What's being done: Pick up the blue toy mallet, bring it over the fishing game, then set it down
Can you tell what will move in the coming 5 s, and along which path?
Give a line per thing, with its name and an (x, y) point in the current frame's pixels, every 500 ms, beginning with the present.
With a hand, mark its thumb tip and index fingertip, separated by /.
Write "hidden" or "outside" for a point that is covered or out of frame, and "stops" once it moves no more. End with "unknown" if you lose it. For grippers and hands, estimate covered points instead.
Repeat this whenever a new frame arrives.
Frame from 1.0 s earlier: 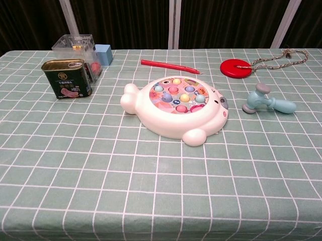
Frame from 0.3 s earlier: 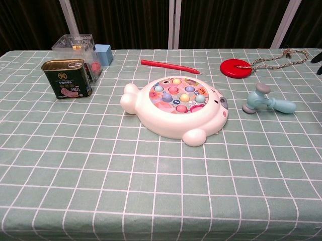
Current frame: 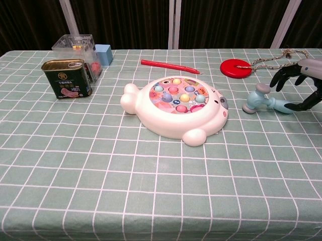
blue toy mallet: (268, 101) (268, 101) (268, 101) (269, 100) (271, 96) (262, 84) (219, 77) (192, 81) (200, 72) (207, 81) (247, 71)
five-fingered robot hand: (285, 105)/(271, 86) (267, 107)/(258, 88) (262, 106)/(256, 90) (265, 105)/(261, 92) (267, 101)/(262, 88) (258, 89)/(251, 75) (215, 82)/(206, 67) (189, 85)/(178, 70) (197, 77)/(187, 62) (204, 86)/(195, 71) (243, 76)/(235, 60)

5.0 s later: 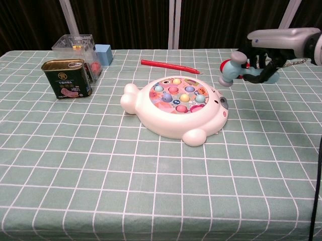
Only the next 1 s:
blue toy mallet: (247, 71) (284, 96) (286, 102)
five-fingered robot hand: (243, 76)/(235, 60) (281, 102)/(275, 87) (302, 93)/(283, 64)

